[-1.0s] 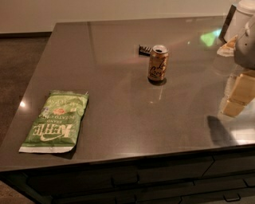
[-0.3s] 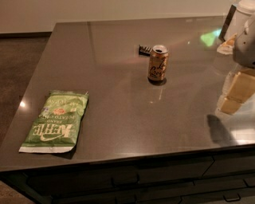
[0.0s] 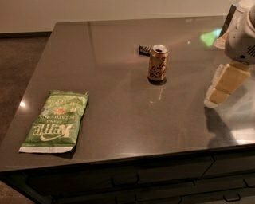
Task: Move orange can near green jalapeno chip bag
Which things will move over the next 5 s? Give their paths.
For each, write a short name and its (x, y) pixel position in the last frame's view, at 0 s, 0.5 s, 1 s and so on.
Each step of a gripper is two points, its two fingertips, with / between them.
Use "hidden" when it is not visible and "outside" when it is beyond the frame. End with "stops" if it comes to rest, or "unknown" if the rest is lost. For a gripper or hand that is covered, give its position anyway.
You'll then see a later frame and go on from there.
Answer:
orange LaCroix can: (158, 64) (158, 64) (158, 64) (158, 64) (158, 64) (158, 64) (157, 64) (152, 65) (141, 67) (121, 72) (104, 78)
robot gripper with tan fingers: (208, 105)/(215, 45) (196, 87)/(215, 38) (186, 73)/(212, 34) (174, 70)/(199, 36) (161, 67)/(187, 37) (149, 66)/(165, 44) (145, 64)/(154, 49) (141, 63)/(148, 50) (130, 66)/(137, 51) (109, 72)/(115, 56) (91, 79)/(96, 61)

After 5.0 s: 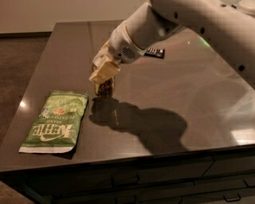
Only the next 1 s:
orange LaCroix can: (104, 78) (99, 82) (102, 85)
robot gripper with tan fingers: (91, 79)/(96, 61) (86, 85)/(90, 67) (90, 88)/(93, 70)

